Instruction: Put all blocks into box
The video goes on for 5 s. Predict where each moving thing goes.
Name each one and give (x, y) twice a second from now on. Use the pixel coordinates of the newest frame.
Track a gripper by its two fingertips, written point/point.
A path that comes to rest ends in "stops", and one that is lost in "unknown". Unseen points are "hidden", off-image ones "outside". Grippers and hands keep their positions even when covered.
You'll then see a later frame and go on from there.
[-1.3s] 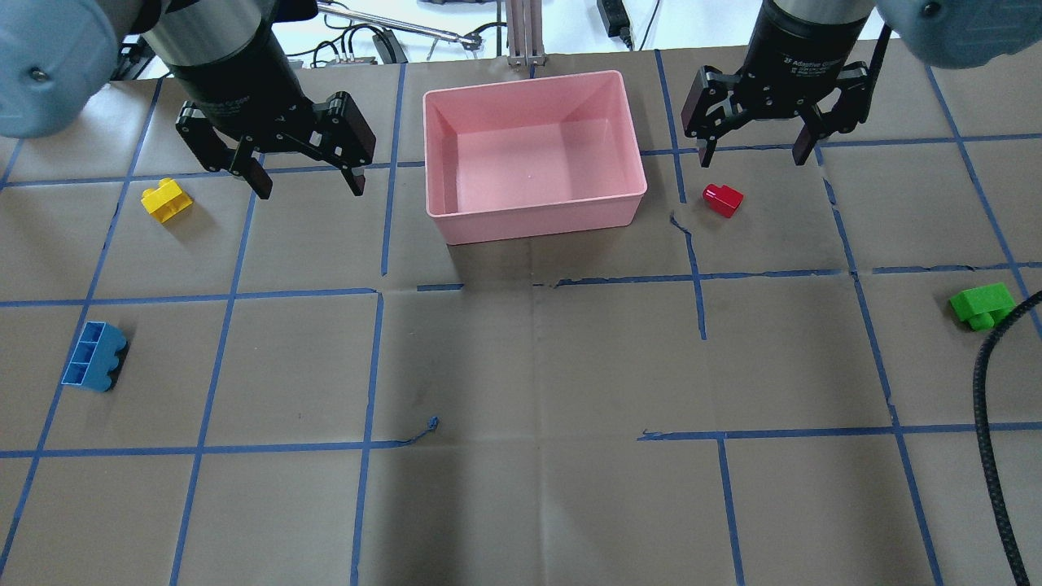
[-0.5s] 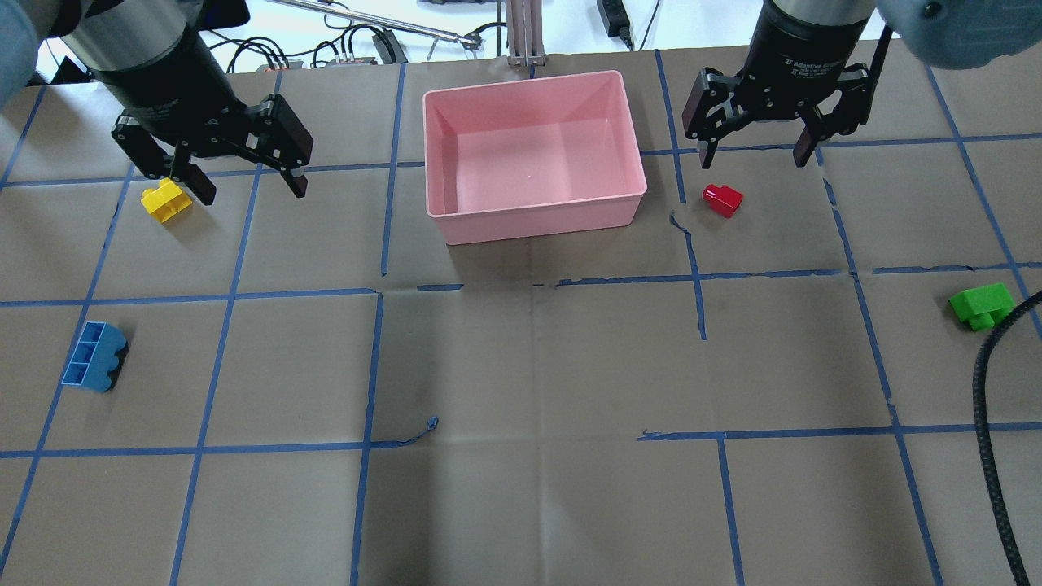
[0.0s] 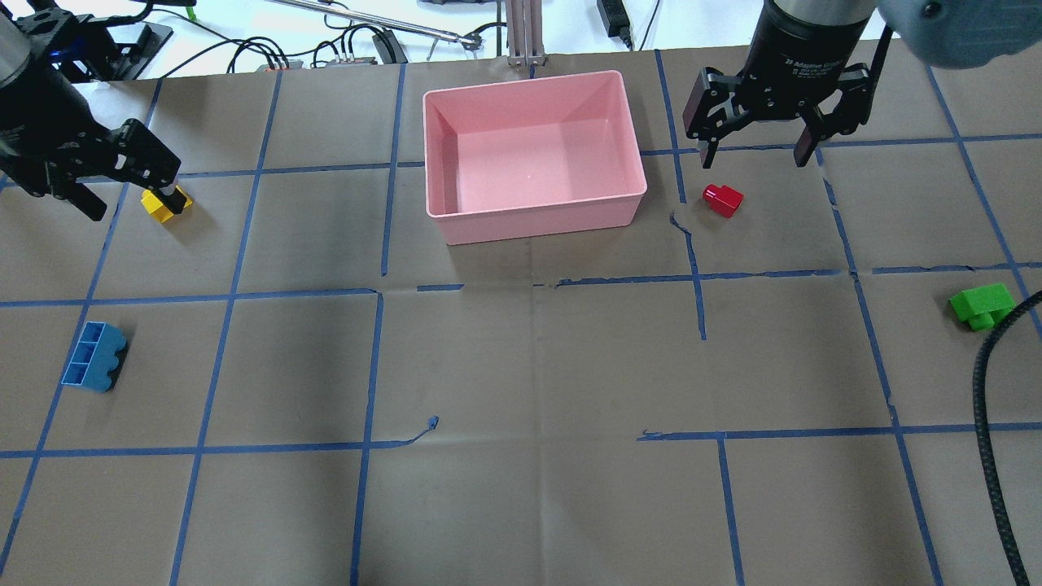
blue block: (94, 355) (94, 355) (94, 355) (94, 355) (94, 355) (103, 333) (171, 251) (308, 171) (403, 147) (454, 146) (472, 162)
green block: (982, 306) (982, 306) (982, 306) (982, 306) (982, 306) (982, 306) (982, 306) (982, 306) (982, 306) (987, 288) (995, 258)
robot's left gripper: (108, 215)/(181, 208) (69, 243)/(130, 247) (51, 286)/(103, 299) (71, 320)/(118, 335) (86, 344)/(123, 355) (96, 337)/(114, 343) (170, 237)/(185, 247) (325, 150)/(338, 163) (420, 115)/(438, 124) (462, 133)/(482, 141) (426, 112)/(467, 126)
robot's right gripper: (707, 163)/(792, 163) (720, 160)/(805, 160) (734, 157)/(819, 158) (820, 147)/(901, 141) (986, 153)/outside (1033, 203)/outside (973, 265)/(1032, 255) (959, 303)/(1019, 298) (964, 314)/(1023, 309) (970, 317)/(1013, 313) (979, 304)/(1023, 299)

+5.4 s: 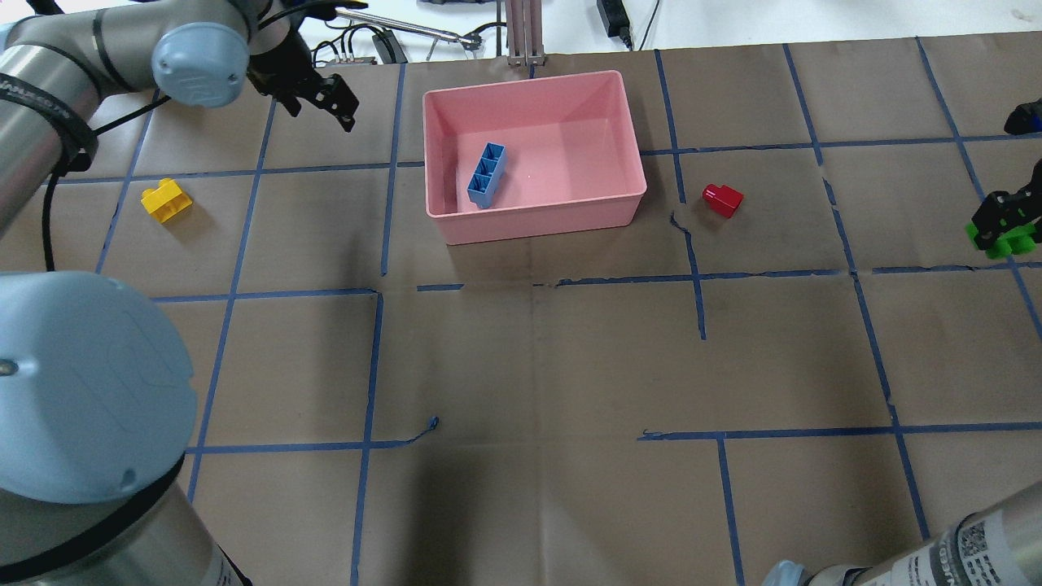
green block: (1001, 234) (865, 188) (728, 141) (626, 118) (601, 146) (587, 166) (599, 168) stops
yellow block: (166, 200) (166, 200) (166, 200) (166, 200) (166, 200) (167, 197) (187, 177) (275, 143) (402, 135) (465, 159) (446, 168)
robot's left gripper: (300, 111)/(349, 125) (172, 131)/(215, 154) (126, 171)/(163, 196) (135, 185)/(171, 209) (146, 191)/(178, 215) (154, 191)/(177, 212) (167, 175)/(189, 194) (266, 135)/(296, 149) (397, 131)/(431, 140) (451, 148)/(494, 157) (417, 144)/(476, 155)
robot's right gripper: (981, 245)/(1028, 240) (907, 157)/(959, 151) (723, 125)/(773, 123) (585, 128)/(630, 128) (560, 158)/(601, 157) (555, 133)/(612, 133) (599, 101)/(660, 99) (678, 103)/(734, 90) (685, 163)/(727, 138) (696, 195)/(732, 170) (702, 193)/(728, 175)

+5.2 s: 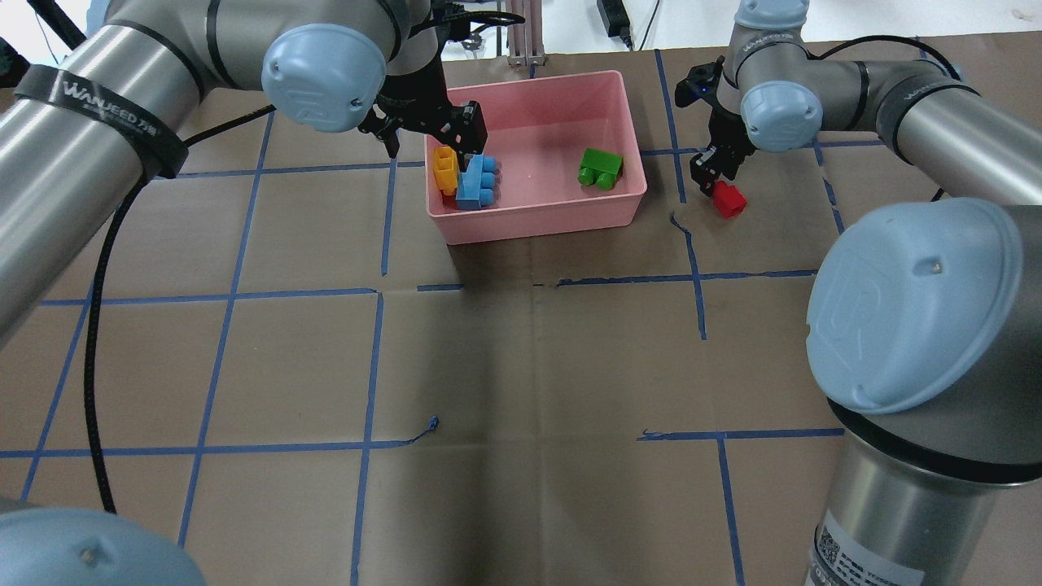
red block: (728, 199) (728, 199) (733, 181) (737, 100) (638, 93) (570, 124) (522, 177) (517, 183) stops
robot's left gripper: (398, 154)/(462, 165) (321, 185)/(396, 195) (282, 195)/(363, 204) (277, 192)/(358, 201) (280, 191)/(360, 199) (282, 191)/(363, 199) (283, 189)/(363, 198) (283, 185)/(363, 194) (283, 186)/(363, 195) (272, 178)/(353, 183) (243, 174)/(325, 172)
robot's right gripper: (706, 193)/(726, 179) (708, 199)/(726, 187) (713, 179)/(725, 171) (716, 95)/(731, 88) (629, 62)/(648, 60) (564, 111)/(581, 111) (557, 123)/(586, 122) (580, 95)/(642, 93) (678, 92)/(753, 88) (706, 156)/(790, 152) (704, 173)/(787, 170)

